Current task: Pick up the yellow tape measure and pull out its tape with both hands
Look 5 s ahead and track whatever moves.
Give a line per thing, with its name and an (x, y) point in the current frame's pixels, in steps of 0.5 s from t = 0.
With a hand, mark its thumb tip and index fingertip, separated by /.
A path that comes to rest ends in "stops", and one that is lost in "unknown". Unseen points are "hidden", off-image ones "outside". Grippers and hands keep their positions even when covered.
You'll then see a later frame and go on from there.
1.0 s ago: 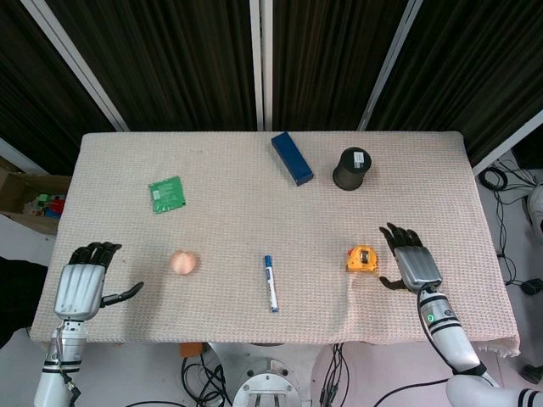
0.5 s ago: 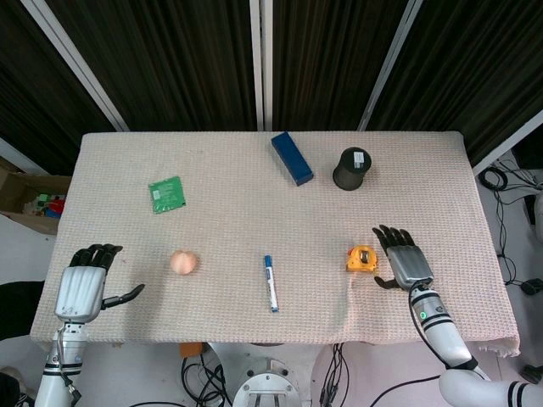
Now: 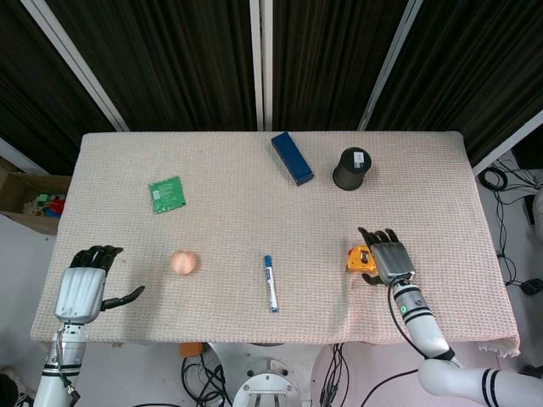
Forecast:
yellow tape measure: (361, 259) (360, 257) (348, 247) (295, 223) (249, 216) (242, 211) (240, 211) (240, 211) (239, 211) (241, 212) (247, 218)
left hand: (144, 287)/(122, 249) (145, 286)/(124, 248) (148, 283)/(126, 244) (159, 265)/(139, 221) (181, 237)/(164, 191) (232, 223)/(217, 184) (239, 218)/(231, 184) (237, 211)/(235, 186) (235, 203)/(236, 187) (226, 194)/(226, 179) (187, 164)/(184, 150)
right hand: (363, 275)/(359, 229) (356, 270)/(354, 237) (342, 260)/(343, 230) (288, 235)/(291, 206) (244, 226)/(246, 198) (240, 226)/(240, 193) (237, 226)/(238, 194) (235, 224)/(237, 194) (233, 223)/(237, 194) (235, 224)/(239, 195) (240, 230)/(246, 202)

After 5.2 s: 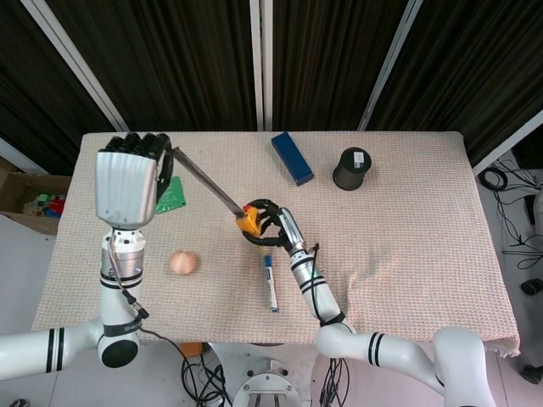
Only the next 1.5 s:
yellow tape measure: (249, 220) (252, 221) (253, 228) (260, 231)
left hand: (171, 153)/(167, 139) (139, 137)/(134, 126) (128, 126)/(119, 112) (128, 126)/(119, 112)
right hand: (243, 232)/(249, 204) (246, 233)/(250, 205) (247, 240)/(250, 212) (254, 243)/(256, 214)

